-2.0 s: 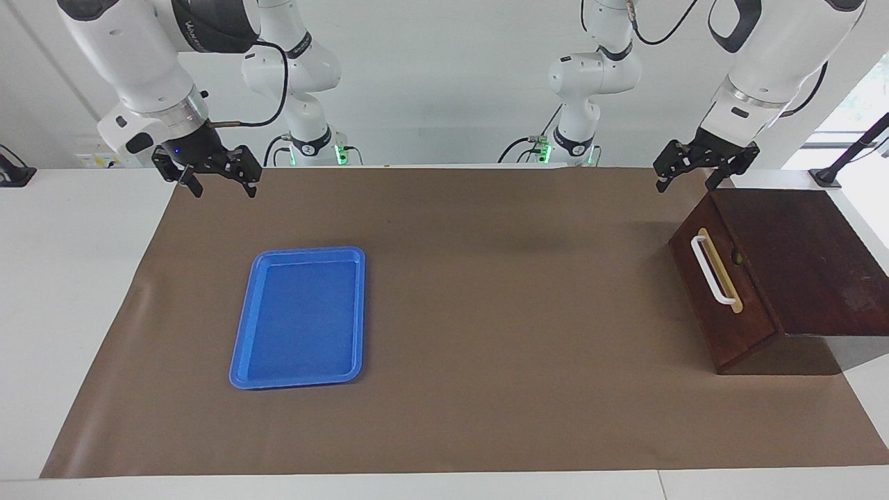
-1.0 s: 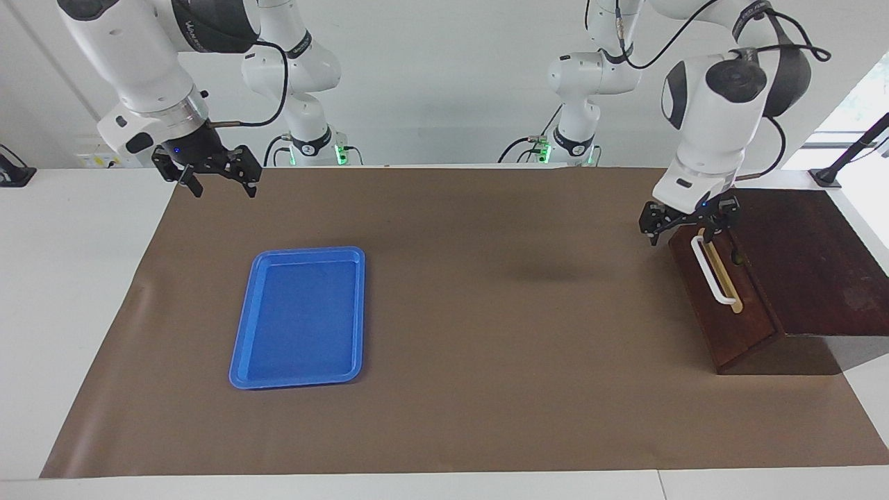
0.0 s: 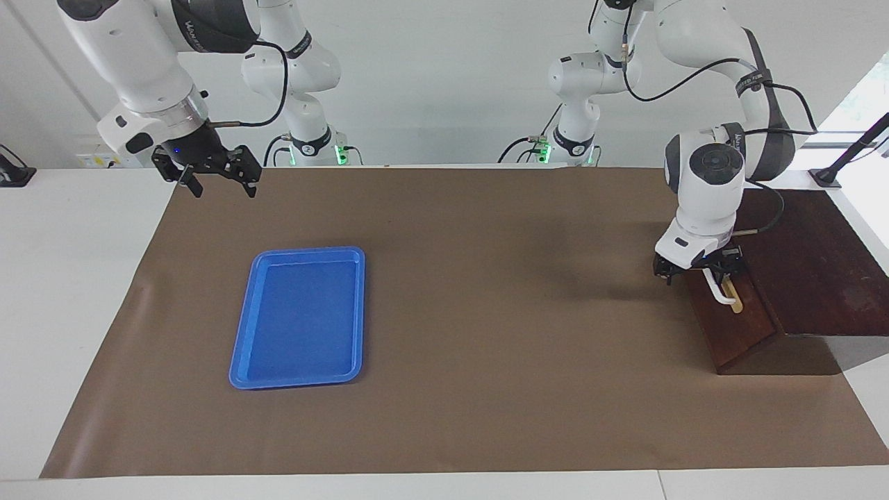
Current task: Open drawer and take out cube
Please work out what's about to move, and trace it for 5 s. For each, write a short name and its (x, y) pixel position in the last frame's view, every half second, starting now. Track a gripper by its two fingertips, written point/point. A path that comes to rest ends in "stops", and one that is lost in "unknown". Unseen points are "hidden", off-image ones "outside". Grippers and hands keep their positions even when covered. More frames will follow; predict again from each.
wooden drawer with white handle: (761, 278) (761, 278) (748, 278) (712, 278) (700, 278) stops
yellow cube: hidden hidden (726, 256) (688, 257) (674, 258) stops
robot's left gripper: (672, 283)/(719, 280) (670, 283)/(716, 281) (641, 294)/(686, 289) (605, 297)/(648, 292) (597, 296)/(640, 290) (608, 281)/(652, 270) (667, 260)/(697, 235) (716, 254)/(712, 218) (706, 268)/(694, 233) (690, 276)/(678, 242) (684, 275)/(673, 248)
robot's right gripper: (201, 193)/(251, 193) (201, 193)/(251, 193) (181, 192)/(229, 195) (176, 202)/(219, 213) (217, 201)/(241, 228) (281, 232)/(287, 269) (341, 245)/(344, 285) (358, 246)/(362, 285) (363, 239)/(370, 275) (372, 243)/(372, 282) (397, 246)/(399, 286)

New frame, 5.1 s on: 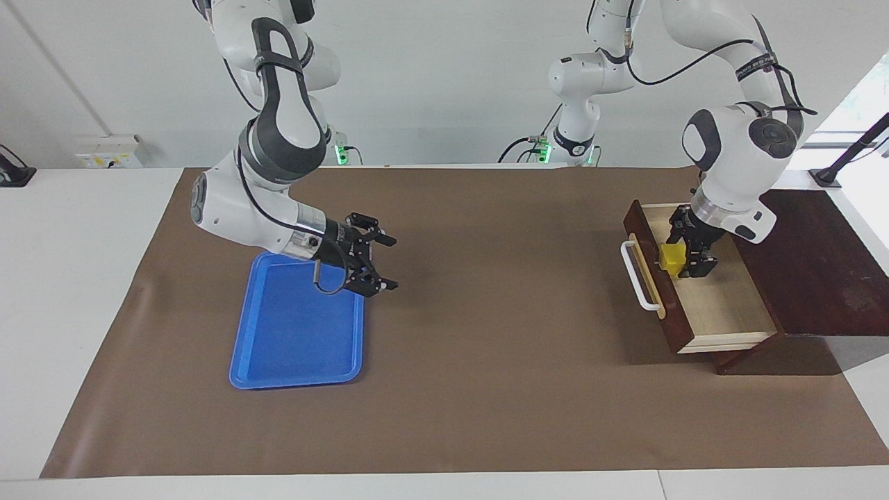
yellow cube: (674, 258) (679, 252) (679, 245) (593, 251) (529, 259) (498, 261) (494, 266) stops
robot's left gripper: (684, 274)/(673, 250) (691, 269)/(681, 249) (697, 259)/(686, 236) (607, 265)/(595, 243) (544, 272)/(532, 252) (513, 278)/(503, 257) (504, 281)/(495, 261) stops
robot's right gripper: (399, 247)/(401, 286) (396, 248)/(400, 286) (402, 246)/(407, 284) (403, 247)/(408, 285) (403, 249)/(407, 287) (411, 250)/(416, 287) (421, 250)/(427, 287) (425, 250)/(431, 287) (436, 256)/(450, 290) (456, 252)/(471, 285) (466, 255)/(482, 288)

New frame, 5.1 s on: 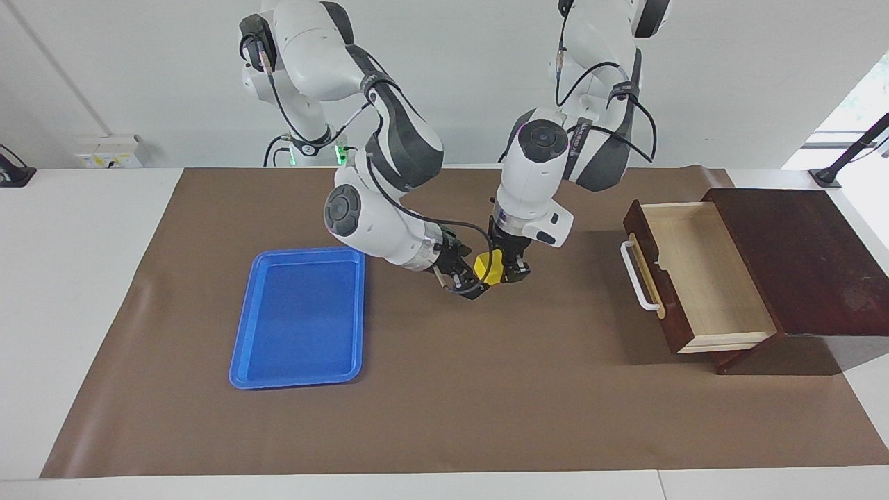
wooden drawer with white handle: (700, 278) (700, 278) (700, 278) (700, 278) (700, 278) (700, 278) (700, 278) (700, 278) (724, 278) (753, 279) (761, 279)
yellow cube: (489, 268) (489, 268) (489, 268) (489, 268) (488, 273) (456, 293) (376, 326) (331, 331) stops
robot's left gripper: (505, 281)/(496, 261) (505, 281)/(496, 261) (505, 281)/(496, 261) (506, 282)/(497, 262) (507, 284)/(496, 260) (536, 288)/(517, 254) (620, 298)/(598, 261) (655, 299)/(639, 261) (672, 297)/(660, 259) (729, 293)/(713, 256) (731, 291)/(719, 254)
robot's right gripper: (468, 255)/(484, 287) (477, 250)/(493, 282) (480, 251)/(495, 280) (483, 259)/(493, 278) (483, 261)/(493, 281) (460, 281)/(466, 303) (365, 317)/(364, 341) (325, 320)/(322, 343) (323, 322)/(320, 344) (324, 316)/(321, 341) (318, 299)/(315, 336)

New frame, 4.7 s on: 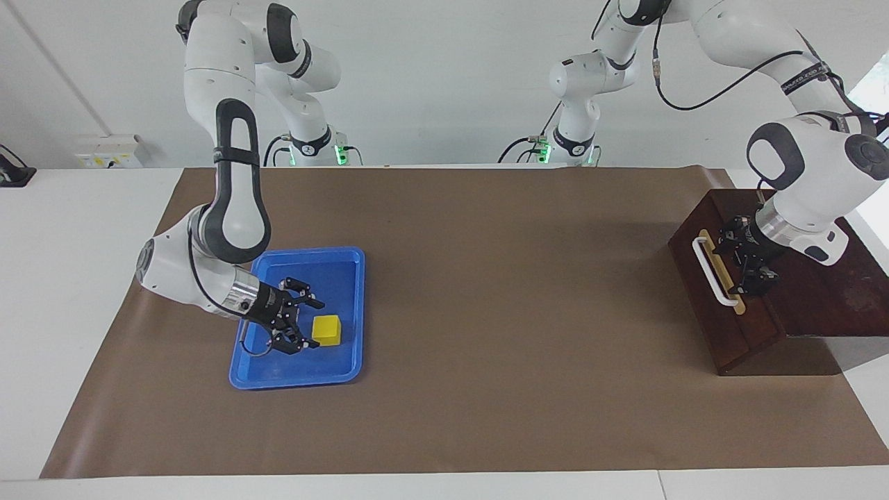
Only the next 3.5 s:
robot's left gripper: (735, 291)/(720, 255) (730, 284)/(721, 248) (697, 266)/(705, 233) (670, 218)/(704, 200) (658, 189)/(699, 181) (651, 192)/(692, 186) stops
robot's right gripper: (322, 309)/(318, 344) (302, 282)/(301, 319) (257, 222)/(278, 248) (220, 191)/(266, 196) (205, 197)/(255, 195) stops

